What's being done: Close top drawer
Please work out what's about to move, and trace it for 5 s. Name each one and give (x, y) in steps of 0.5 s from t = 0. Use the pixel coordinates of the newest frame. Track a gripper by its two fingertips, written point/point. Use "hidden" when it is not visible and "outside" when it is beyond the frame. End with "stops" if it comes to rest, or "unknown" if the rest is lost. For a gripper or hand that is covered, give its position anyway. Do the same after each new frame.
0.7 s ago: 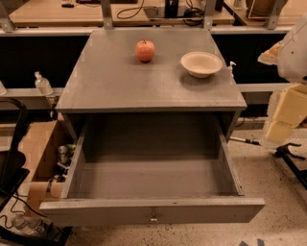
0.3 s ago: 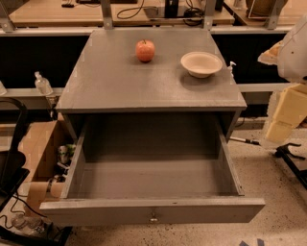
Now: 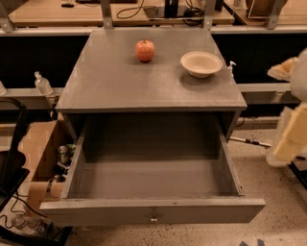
grey wooden drawer: (153, 169) (153, 169) (153, 169) (153, 169) (153, 169) (153, 169) (153, 169) (153, 167) (153, 161) (153, 154) (151, 144)
robot gripper with yellow fingers: (269, 73)/(273, 161) (287, 116)/(280, 190) (285, 159)/(277, 200) (276, 188)/(274, 200) (275, 192)/(276, 197) (258, 207)/(259, 212) (240, 222)/(241, 227) (226, 229)/(227, 234) (220, 221)/(222, 226) (215, 211)/(216, 216) (212, 195)/(213, 200)

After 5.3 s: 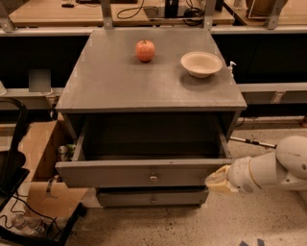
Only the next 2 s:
grey wooden drawer: (152, 141) (152, 138) (152, 135) (152, 129) (152, 127)
robot gripper with yellow fingers: (206, 181)/(208, 185) (203, 174)/(205, 178) (200, 167)/(202, 172) (193, 162)/(195, 166) (192, 160)/(194, 164)

